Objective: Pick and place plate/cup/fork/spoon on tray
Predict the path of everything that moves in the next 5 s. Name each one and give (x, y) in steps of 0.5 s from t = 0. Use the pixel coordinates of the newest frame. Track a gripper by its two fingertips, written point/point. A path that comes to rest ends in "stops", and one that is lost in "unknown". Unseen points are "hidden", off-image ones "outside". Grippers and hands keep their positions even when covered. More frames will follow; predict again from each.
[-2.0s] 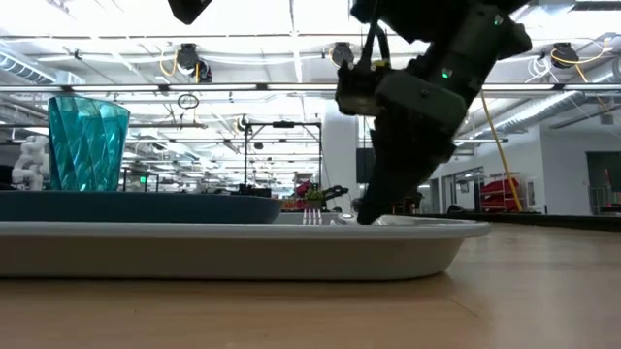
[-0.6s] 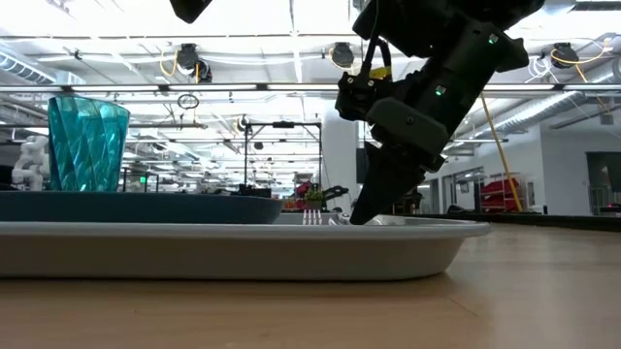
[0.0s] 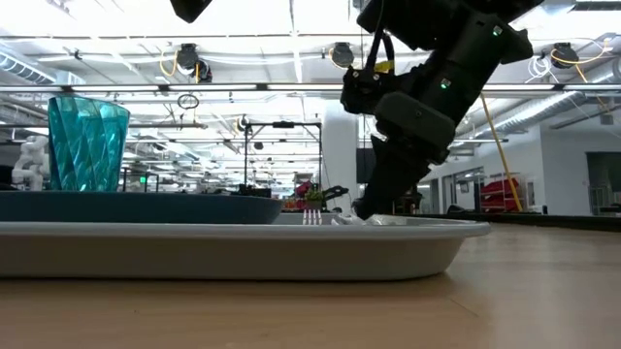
robot's left gripper: outside outside outside outside outside outside (90, 20)/(85, 17) (125, 39)/(121, 37) (152, 54)/(149, 52) (169, 67)/(167, 66) (158, 55)/(156, 53)
robot's right gripper: (359, 212)/(359, 212) (339, 112)/(339, 112) outside (385, 53)/(385, 53) (446, 38)/(446, 38) (499, 67)/(499, 67) (499, 88)/(499, 88) (468, 100)/(468, 100) (454, 114)/(454, 114) (453, 115)/(453, 115) (455, 122)/(455, 122)

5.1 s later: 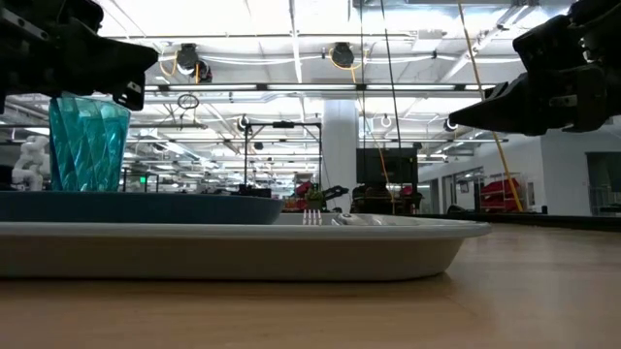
robot's left gripper: (155, 52)/(153, 51) (138, 49)/(136, 47) (126, 40)/(124, 38) (121, 48)/(117, 47) (114, 54)/(111, 52) (117, 60)/(114, 59) (109, 60)/(106, 58) (96, 43)/(92, 42) (122, 49)/(122, 48) (130, 63)/(130, 63) (130, 67)/(128, 66)
robot's right gripper: (455, 123)/(455, 123) (455, 123)/(455, 123) (455, 123)/(455, 123) (455, 123)/(455, 123) (455, 123)/(455, 123) (459, 104)/(459, 104) (474, 93)/(474, 93) stops

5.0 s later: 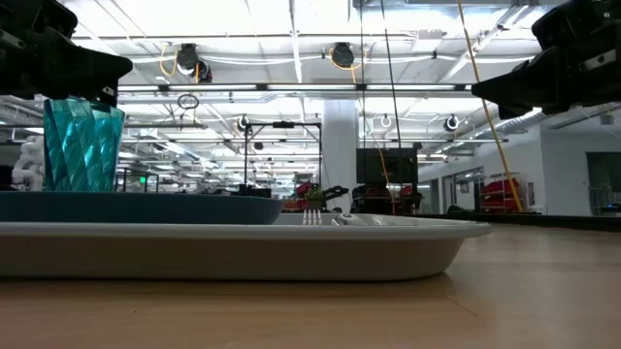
robot's right gripper: (477, 95)/(477, 95) (493, 75)/(493, 75) (502, 62)/(502, 62) (507, 67)/(507, 67) (485, 87)/(485, 87) stops

